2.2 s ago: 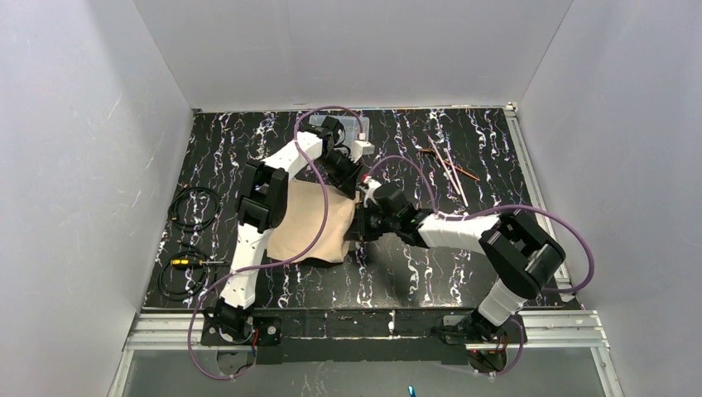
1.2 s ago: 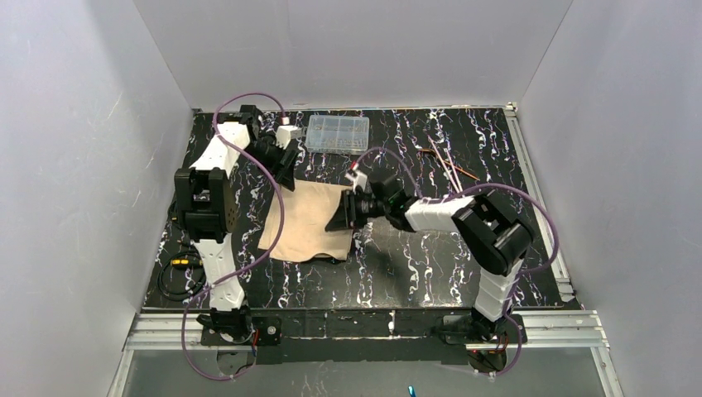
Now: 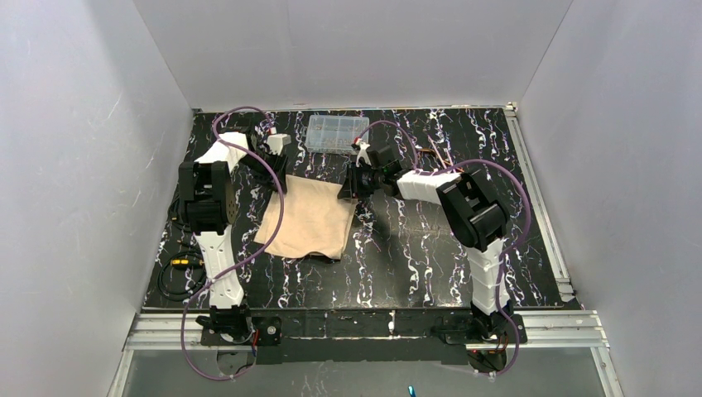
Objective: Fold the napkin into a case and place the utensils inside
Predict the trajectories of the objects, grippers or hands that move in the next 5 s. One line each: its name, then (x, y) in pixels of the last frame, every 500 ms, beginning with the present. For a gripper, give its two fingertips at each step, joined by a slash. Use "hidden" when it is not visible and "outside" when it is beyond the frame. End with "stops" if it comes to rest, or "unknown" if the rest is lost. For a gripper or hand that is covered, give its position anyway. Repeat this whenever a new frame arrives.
left gripper: (279, 190)/(285, 193) (278, 187)/(284, 191) (278, 185)/(284, 188) (278, 182)/(284, 185) (281, 174)/(286, 176) (281, 165)/(286, 168) (279, 164)/(286, 166) (279, 186)/(286, 189) (283, 190)/(291, 192) (290, 182)/(298, 186) (296, 175)/(305, 179)
right gripper: (339, 196)/(350, 198) (340, 196)/(351, 198) (341, 196)/(351, 198) (343, 196)/(353, 198) (345, 195)/(354, 197) (346, 195)/(355, 197) (346, 193)/(355, 196) (328, 233)/(343, 240) (327, 230)/(343, 237) (334, 205)/(349, 211) (340, 183)/(354, 188)

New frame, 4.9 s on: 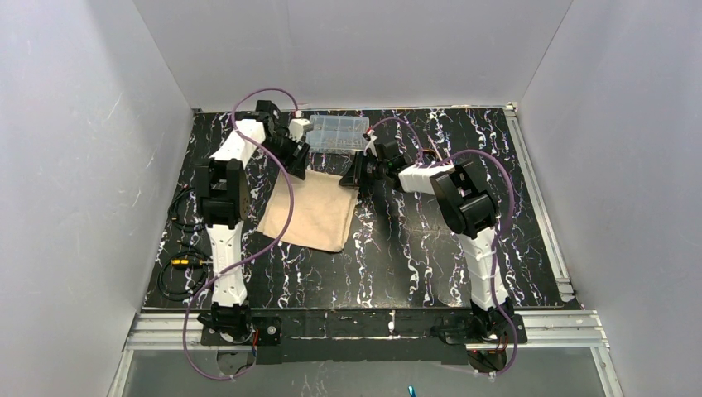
beige cloth napkin: (310, 209) (315, 213) (322, 223) (330, 245) (331, 242) (331, 242) (331, 242) (331, 242) (332, 240) (330, 232) (325, 226)
left gripper: (295, 175)/(304, 180) (297, 177)/(305, 181) (296, 185)/(302, 189) (284, 191)/(291, 192) (260, 176)/(272, 165) (279, 264)/(283, 231) (284, 279)/(293, 249) (287, 275)/(296, 247) (292, 265)/(298, 243) (292, 254)/(301, 225) (304, 252)/(314, 210)
right gripper: (340, 183)/(354, 188) (345, 186)/(358, 190) (351, 194)/(363, 197) (351, 206)/(363, 208) (343, 207)/(357, 212) (347, 266)/(374, 279) (358, 294)/(382, 298) (354, 285)/(378, 292) (353, 269)/(375, 277) (361, 254)/(373, 257) (355, 248)/(365, 245)

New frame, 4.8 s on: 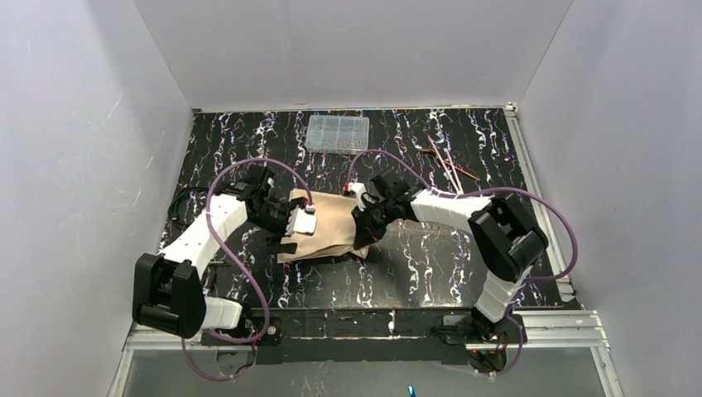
beige cloth napkin: (325, 226) (325, 226) (327, 227) (330, 228) (332, 229) (333, 227) (334, 225) (335, 223) (337, 220) stops
left gripper: (294, 250)/(306, 204) (324, 257)/(331, 221) (333, 250)/(339, 226) (335, 247)/(342, 232) (327, 248)/(338, 238) (331, 243)/(342, 232) (334, 238)/(347, 226) (337, 234)/(350, 220) (339, 231)/(352, 212) (332, 235)/(350, 215) (314, 234)/(342, 223)
right gripper: (355, 247)/(365, 245) (354, 250)/(365, 246) (359, 244)/(369, 240) (362, 231)/(372, 229) (362, 211)/(373, 212) (367, 212)/(377, 213) (372, 213)/(382, 215) (373, 216)/(384, 219) (366, 228)/(380, 232) stops

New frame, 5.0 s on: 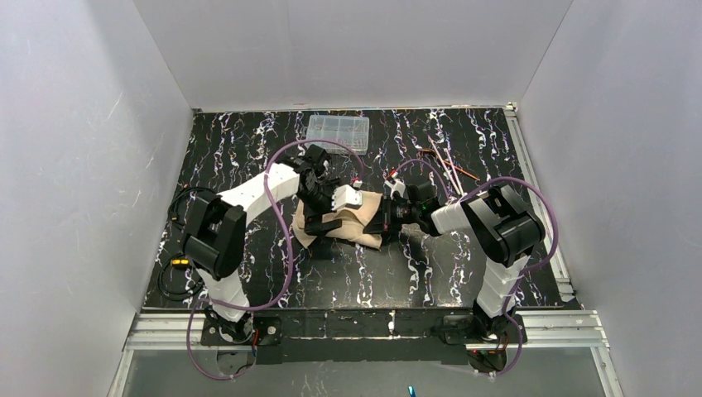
left gripper: (313, 234)/(341, 224) (314, 220)/(342, 213) (311, 214)/(340, 204) (308, 211)/(338, 197) (308, 228)/(335, 218) (307, 239)/(333, 231) (301, 225)/(330, 216) (300, 220)/(328, 211) (297, 215)/(326, 204) (294, 209)/(323, 198) (286, 192)/(311, 179)

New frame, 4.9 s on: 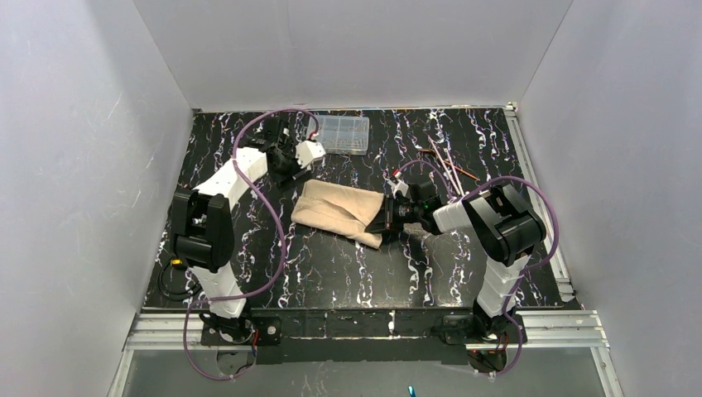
beige cloth napkin: (340, 212) (341, 212) (340, 212) (341, 212) (343, 213) (343, 213) (347, 214) (350, 221) (350, 224) (352, 225) (340, 231)
left gripper: (284, 189)/(309, 177) (298, 217)/(320, 195) (300, 209)/(314, 192) (302, 208)/(319, 190) (305, 209)/(327, 190) (301, 203)/(325, 182) (301, 212)/(323, 192) (305, 204)/(320, 189) (308, 202)/(322, 185) (314, 223)/(336, 197) (331, 204)/(348, 176)
right gripper: (365, 229)/(381, 232) (365, 229)/(381, 232) (364, 227)/(380, 230) (365, 218)/(380, 221) (365, 208)/(380, 210) (368, 196)/(383, 198) (375, 202)/(387, 203) (374, 233)/(388, 233) (370, 237)/(384, 235) (366, 229)/(381, 226) (356, 243)/(372, 245)

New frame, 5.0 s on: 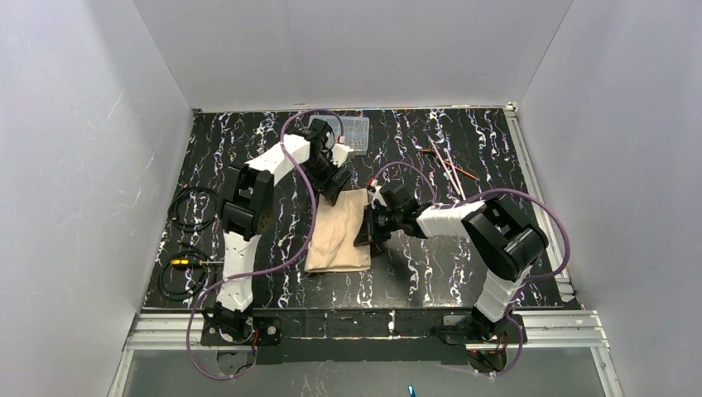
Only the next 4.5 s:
beige cloth napkin: (340, 231) (316, 225) stops
left gripper: (331, 204)/(348, 175) (340, 186)/(358, 155) (304, 223)/(323, 190) (291, 239)/(310, 207) (287, 246)/(306, 217) (289, 251)/(310, 223) (284, 255)/(311, 229) (286, 258)/(313, 232) (287, 252)/(309, 232) (285, 249)/(303, 232)
right gripper: (355, 243)/(372, 246) (327, 238)/(346, 243) (339, 212)/(354, 216) (343, 209)/(356, 214) (343, 215)/(356, 220) stops

